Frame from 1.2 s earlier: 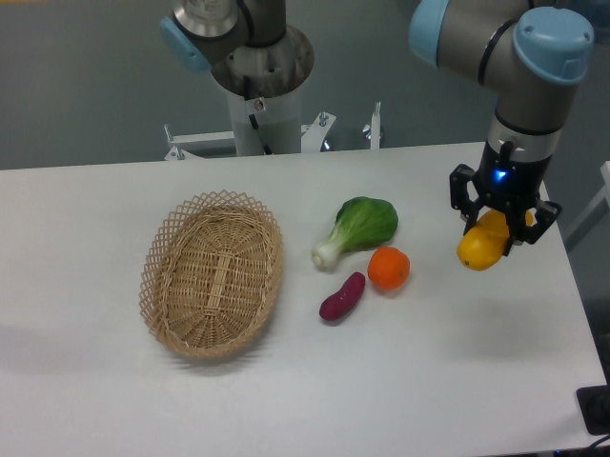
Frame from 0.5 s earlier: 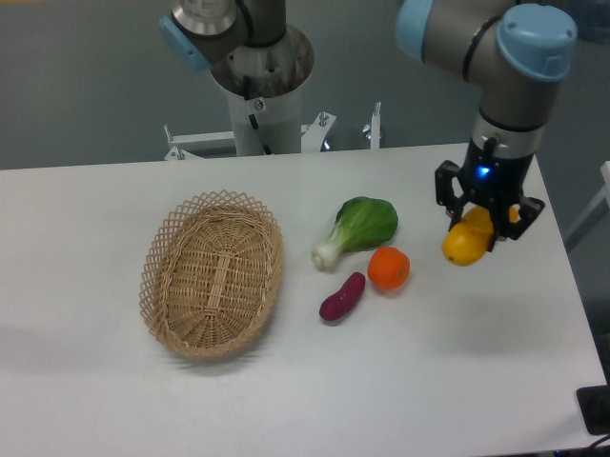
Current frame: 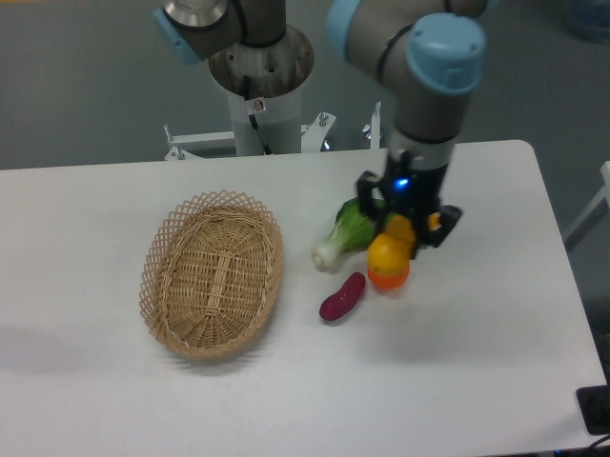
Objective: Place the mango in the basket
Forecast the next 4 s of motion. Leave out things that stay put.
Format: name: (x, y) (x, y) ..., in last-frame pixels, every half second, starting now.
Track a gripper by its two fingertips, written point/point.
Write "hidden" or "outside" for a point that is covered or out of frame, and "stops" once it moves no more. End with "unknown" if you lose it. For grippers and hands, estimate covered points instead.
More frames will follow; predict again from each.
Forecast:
yellow mango: (400, 245) (304, 272) (246, 288) (218, 288) (205, 284) (201, 284) (201, 288) stops
gripper: (412, 252)/(382, 238) (309, 284)/(281, 273) (250, 298)/(224, 287) (221, 301)/(198, 289) (206, 295)/(183, 283) (208, 295)/(184, 283) (216, 297)/(185, 280) (223, 304)/(179, 281) (285, 311)/(233, 294)

